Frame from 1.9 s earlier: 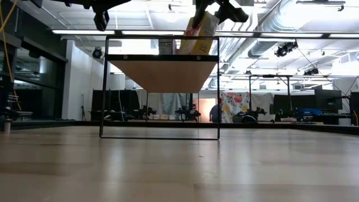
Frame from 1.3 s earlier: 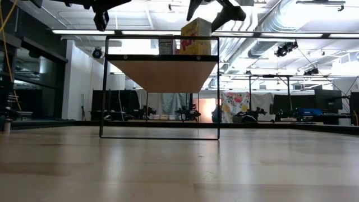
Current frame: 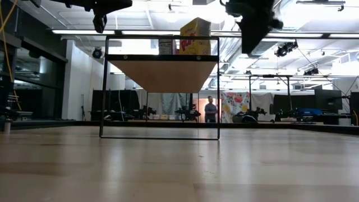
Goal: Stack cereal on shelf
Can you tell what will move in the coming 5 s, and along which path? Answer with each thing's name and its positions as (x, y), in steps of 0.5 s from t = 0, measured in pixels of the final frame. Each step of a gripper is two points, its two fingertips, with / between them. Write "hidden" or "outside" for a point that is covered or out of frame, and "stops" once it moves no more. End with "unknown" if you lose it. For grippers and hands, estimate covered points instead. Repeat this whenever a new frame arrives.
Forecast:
robot's left gripper: (133, 4)/(133, 4) (133, 4)/(133, 4) (133, 6)/(133, 6) (133, 7)/(133, 7) (133, 7)/(133, 7) (133, 9)/(133, 9) (133, 9)/(133, 9) (133, 9)/(133, 9) (133, 9)/(133, 9) outside outside
robot's right gripper: (244, 53)/(247, 53) (212, 46)/(212, 46) (211, 49)/(211, 49) (211, 44)/(211, 44) (211, 46)/(211, 46) (220, 60)/(220, 60) (217, 58)/(217, 58) (207, 53)/(207, 53) (205, 54)/(205, 54) (211, 56)/(211, 56) (233, 42)/(233, 42)

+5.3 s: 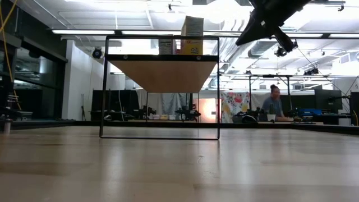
yellow cereal box: hidden hidden hidden hidden hidden hidden hidden hidden (147, 30) (154, 33) (165, 39)
robot's left gripper: outside outside outside outside outside outside outside outside (147, 24)/(148, 20) (154, 39)/(155, 37) (159, 37)/(160, 34)
robot's right gripper: (236, 44)/(236, 44) (240, 49)/(240, 49) (244, 54)/(244, 54) stops

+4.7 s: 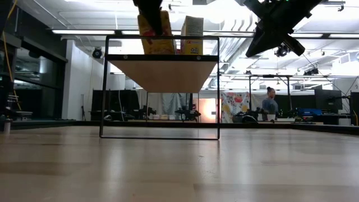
yellow cereal box: (157, 35) (164, 40) (164, 40) (164, 39) stops
robot's left gripper: (159, 38)/(160, 36) (160, 28)/(162, 24) (146, 2)/outside (144, 39)/(144, 39) (152, 51)/(152, 51) (152, 45)/(152, 45) (154, 30)/(154, 30) outside outside (96, 18)/(96, 18) (98, 28)/(98, 28)
robot's right gripper: (246, 56)/(246, 56) (246, 56)/(246, 56) (246, 56)/(246, 56) (246, 56)/(246, 56) (246, 56)/(246, 56) (246, 56)/(246, 56) (246, 56)/(246, 56) (246, 55)/(246, 55) (234, 41)/(234, 41) (237, 27)/(237, 27) (278, 17)/(278, 17)

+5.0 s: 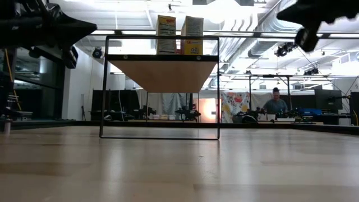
robot's left gripper: (98, 28)/(98, 28) (98, 28)/(98, 28) (98, 29)/(98, 29) (98, 29)/(98, 29) (92, 24)/(92, 24) (92, 30)/(92, 30) (93, 33)/(93, 33) (94, 37)/(94, 37) stops
robot's right gripper: (276, 17)/(276, 17) (285, 28)/(285, 28) (282, 49)/(282, 49) (281, 51)/(281, 51) (281, 51)/(281, 51) (281, 51)/(281, 51) (284, 47)/(284, 47) stops

